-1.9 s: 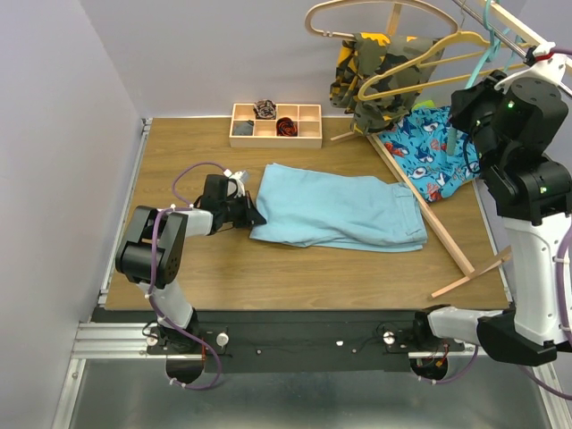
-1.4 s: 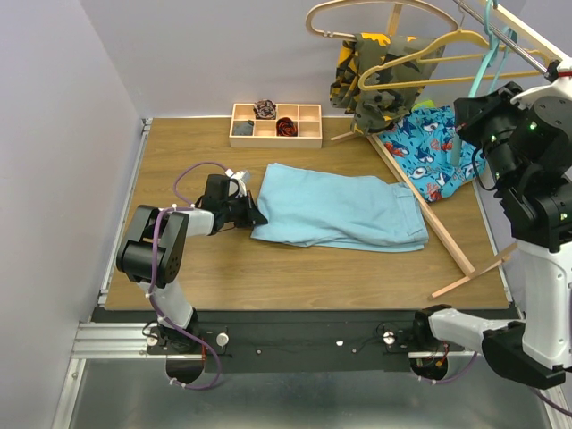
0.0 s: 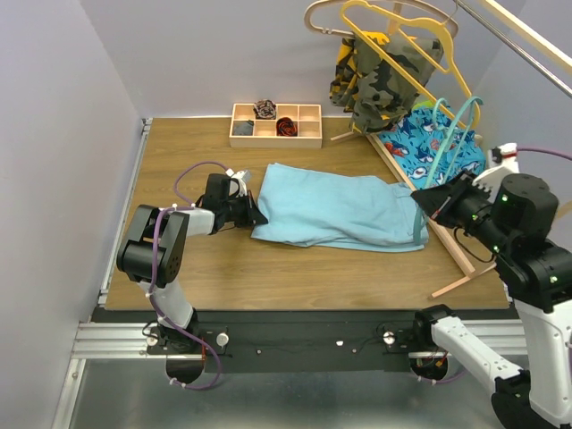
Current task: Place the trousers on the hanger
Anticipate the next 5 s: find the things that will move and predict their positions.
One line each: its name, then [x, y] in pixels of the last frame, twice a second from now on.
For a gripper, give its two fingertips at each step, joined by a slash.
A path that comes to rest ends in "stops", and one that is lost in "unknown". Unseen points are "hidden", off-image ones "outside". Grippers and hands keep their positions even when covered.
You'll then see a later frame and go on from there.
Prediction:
teal plastic hanger: [444, 159] [440, 161] [459, 138] [451, 128] [432, 122] [427, 134] [432, 157] [439, 171] [440, 173] [444, 168] [457, 158]
yellow plastic hanger: [418, 55] [424, 57] [434, 57] [426, 54] [411, 51] [415, 57] [426, 72] [433, 79] [441, 76] [444, 77] [450, 80]
robot's right gripper: [414, 193]/[414, 193] [402, 196]/[402, 196] [429, 167]/[429, 168] [430, 135]/[430, 135] [403, 140]/[404, 140] [397, 159]/[397, 160] [393, 190]/[393, 190] [403, 207]/[403, 207] [407, 202]/[407, 202] [417, 182]/[417, 182] [433, 169]/[433, 169]

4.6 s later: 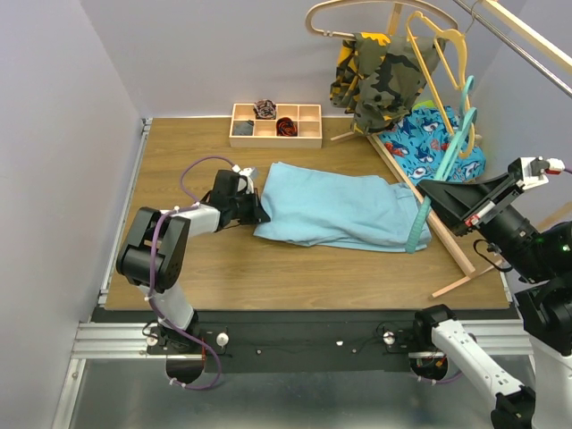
teal plastic hanger: [445, 166] [460, 156] [458, 157] [467, 156] [468, 155] [465, 167] [462, 167] [463, 165] [457, 166] stops
yellow plastic hanger: [444, 77] [451, 81] [455, 81] [457, 82] [459, 81] [453, 83] [451, 83] [451, 83] [448, 76] stops
robot's left gripper: [270, 219]/[270, 219] [271, 220]/[271, 220] [272, 220]/[272, 220] [274, 221]/[274, 221] [276, 222]/[276, 222] [277, 222]/[277, 222] [278, 222]/[278, 222] [270, 222]/[285, 223] [254, 168]/[279, 174] [335, 157]/[354, 181] [404, 173]/[426, 202]
robot's right gripper: [420, 180]/[420, 180] [433, 167]/[433, 167] [430, 168]/[430, 168] [440, 164]/[440, 164] [443, 164]/[443, 164] [445, 172]/[445, 172] [444, 172]/[443, 172] [443, 169]/[443, 170] [437, 170]/[437, 171] stops

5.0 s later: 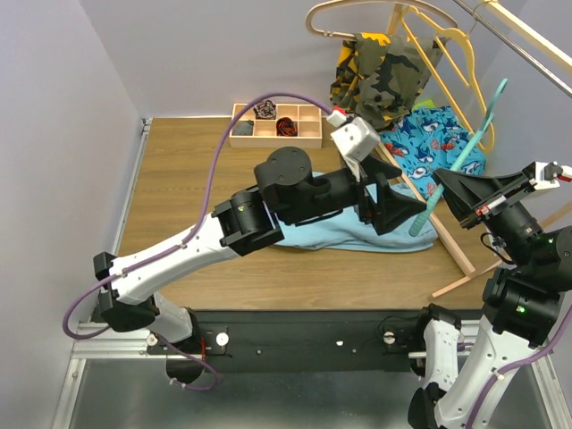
teal plastic hanger: [459, 163] [467, 158] [454, 151] [427, 145] [404, 121] [399, 110] [397, 105] [396, 99] [385, 92] [381, 95] [382, 96]
yellow plastic hanger: [451, 72] [455, 70] [442, 60] [417, 45] [407, 55] [408, 55] [411, 56] [411, 53] [405, 49] stops
robot's left gripper: [404, 173]/[426, 202] [418, 184]/[443, 211] [431, 199]/[431, 199] [410, 187]/[410, 187] [384, 172]/[384, 172] [365, 162]/[365, 162] [357, 155]/[358, 156] [351, 143]/[352, 144] [339, 135]/[339, 136] [332, 138]/[333, 139] [334, 138]/[334, 139]
robot's right gripper: [438, 169]/[438, 169] [439, 167]/[438, 167] [443, 161]/[436, 171] [448, 154]/[434, 174] [434, 166]/[427, 185] [433, 170]/[439, 184] [442, 161]/[454, 176] [437, 142]/[449, 153] [418, 137]/[433, 147] [418, 129]/[432, 137] [407, 115]/[419, 120]

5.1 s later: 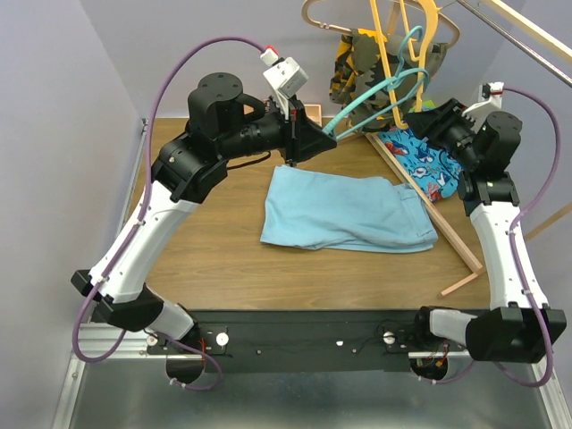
teal plastic hanger: [382, 97] [379, 94] [374, 89] [370, 89] [367, 94] [354, 88] [353, 85] [338, 119] [314, 162] [326, 161] [335, 171]
yellow plastic hanger: [404, 49] [403, 47] [403, 45] [403, 44] [403, 44] [406, 45] [410, 42] [419, 42] [441, 70] [447, 66] [456, 64]
robot's left gripper: [335, 138]/[335, 139] [324, 126]/[325, 127] [316, 121]/[317, 122] [311, 136]/[311, 137] [309, 141]/[310, 141] [306, 135]/[306, 136] [305, 133]/[305, 133] [292, 161]/[292, 162] [297, 191]/[297, 192] [312, 194]/[313, 194] [320, 205]/[321, 206]
robot's right gripper: [406, 115]/[415, 120] [409, 114]/[409, 114] [410, 111]/[410, 111] [410, 112]/[410, 112] [411, 113]/[411, 113] [413, 113]/[413, 113] [405, 119]/[422, 128] [406, 139]/[428, 151] [363, 164]/[378, 176] [320, 169]/[333, 181] [307, 174]/[313, 180]

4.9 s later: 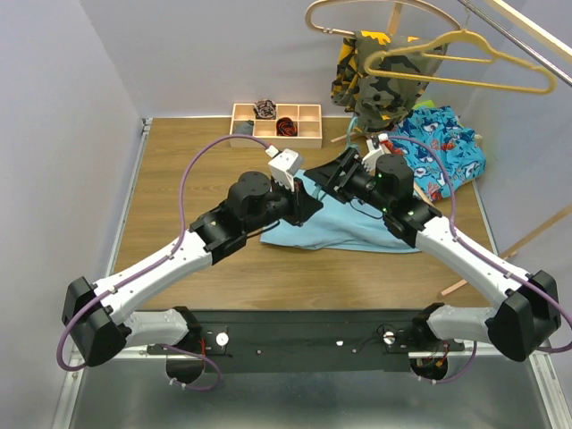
light blue trousers: [343, 213] [343, 213] [343, 213] [343, 213] [344, 212] [341, 213] [353, 216] [355, 216] [352, 217] stops
teal plastic hanger: [335, 171] [335, 173] [325, 194] [313, 197] [310, 200] [308, 203] [334, 203] [351, 215] [346, 221] stops
yellow plastic hanger: [461, 64] [436, 61] [456, 66] [445, 64] [458, 65] [443, 61] [456, 68] [445, 63] stops
robot's left gripper: [321, 202]/[321, 203] [303, 204]/[323, 213] [242, 218]/[262, 216] [257, 224]/[273, 220] [276, 221]/[276, 221] [284, 190]/[284, 190] [329, 196]/[329, 196] [355, 220]/[355, 220] [343, 225]/[348, 232] [329, 211]/[335, 220] [341, 216]/[348, 222]
robot's right gripper: [306, 172]/[316, 182] [309, 184]/[309, 184] [305, 207]/[305, 207] [297, 210]/[297, 210] [293, 211]/[293, 211] [292, 215]/[292, 215] [320, 216]/[320, 216] [334, 226]/[334, 226] [329, 237]/[329, 237] stops

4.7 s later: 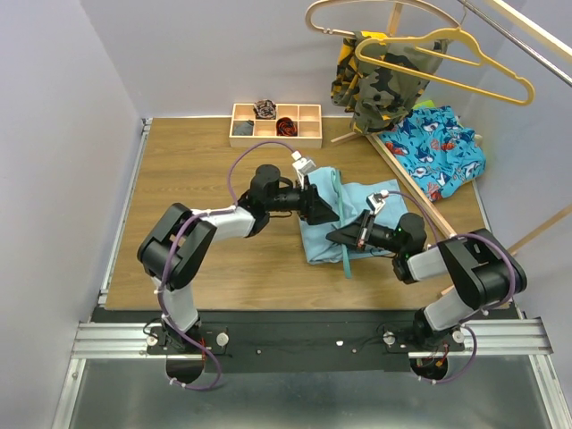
teal plastic hanger: [342, 222] [343, 219] [344, 215] [330, 215] [323, 215] [320, 214] [318, 213] [314, 213] [312, 212] [310, 213] [306, 213]
robot's left gripper: [333, 209]/[339, 217] [344, 216]/[351, 220] [350, 219]/[350, 219] [342, 222]/[342, 222] [330, 221]/[330, 221] [330, 220]/[330, 220] [323, 218]/[323, 218] [321, 220]/[321, 220] [319, 220]/[319, 220] [313, 218]/[313, 218] [310, 220]/[310, 220]
robot's right gripper: [326, 236]/[326, 237] [325, 237]/[325, 237] [325, 238]/[325, 238] [328, 233]/[329, 240] [338, 204]/[347, 209] [332, 210]/[340, 214] [329, 215]/[329, 215] [332, 220]/[332, 220] [329, 219]/[329, 219] [336, 221]/[336, 221] [345, 225]/[345, 225]

